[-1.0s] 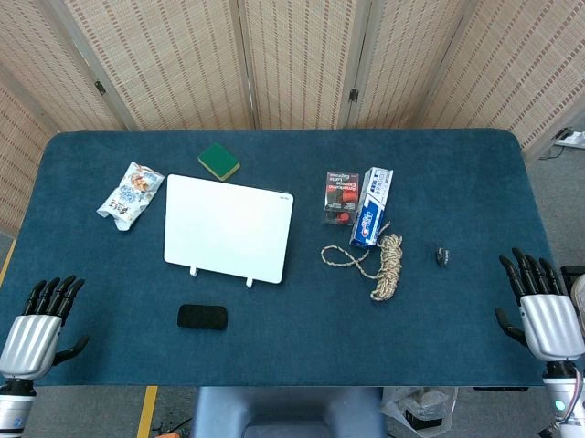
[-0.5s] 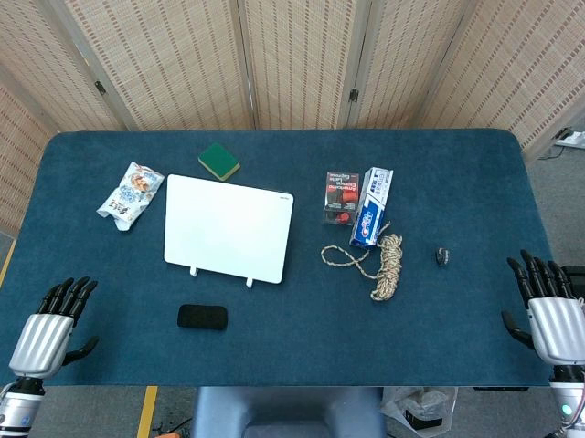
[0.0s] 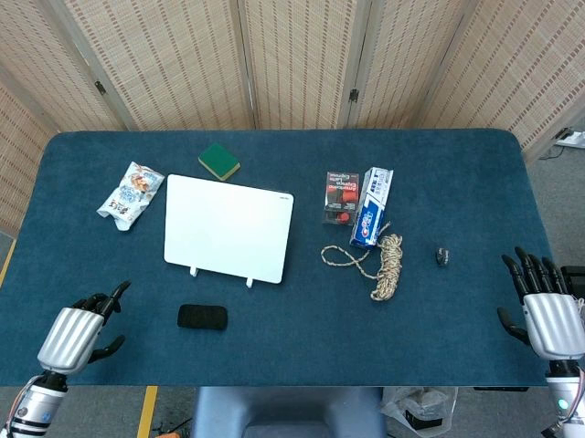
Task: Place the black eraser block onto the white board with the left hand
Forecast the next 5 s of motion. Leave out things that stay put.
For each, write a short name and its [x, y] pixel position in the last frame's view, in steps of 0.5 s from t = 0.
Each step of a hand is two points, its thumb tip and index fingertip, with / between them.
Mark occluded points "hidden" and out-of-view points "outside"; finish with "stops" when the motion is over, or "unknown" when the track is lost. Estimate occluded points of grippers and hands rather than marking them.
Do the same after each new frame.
black eraser block: [202, 317] [202, 317] [202, 317] [202, 317] [203, 317] [201, 310] [206, 287] [228, 257] [232, 230] [230, 222] [229, 220]
left robot hand: [123, 337]/[129, 282] [155, 328]/[166, 289] [182, 339]/[195, 298] [191, 336]/[201, 298] [191, 333]/[200, 301] [190, 324]/[196, 297] [195, 300]/[199, 275] [216, 270]/[220, 246] [221, 242]/[225, 219] [220, 234]/[224, 211] [220, 231]/[227, 202]
right robot hand: [499, 308]/[504, 255] [503, 308]/[509, 255] [504, 309]/[510, 255] [503, 309]/[509, 256] [504, 310]/[511, 257] [505, 310]/[511, 257] [504, 309]/[511, 256] [507, 308]/[515, 254] [511, 305]/[519, 251] stops

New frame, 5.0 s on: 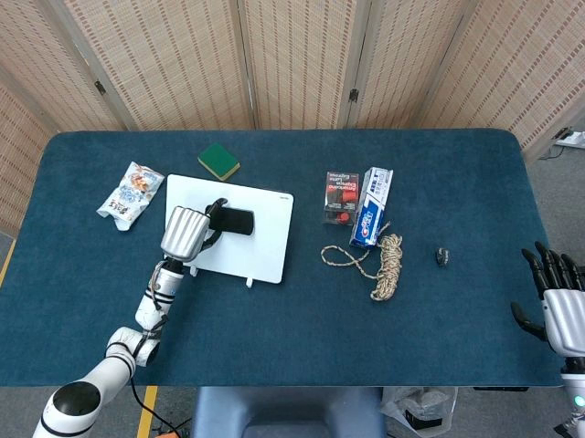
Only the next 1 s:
left robot hand: [220, 231]/[227, 202] [214, 245]/[220, 207] [117, 326]/[114, 272]
right robot hand: [513, 303]/[523, 249] [515, 305]/[526, 251] [501, 308]/[506, 255]

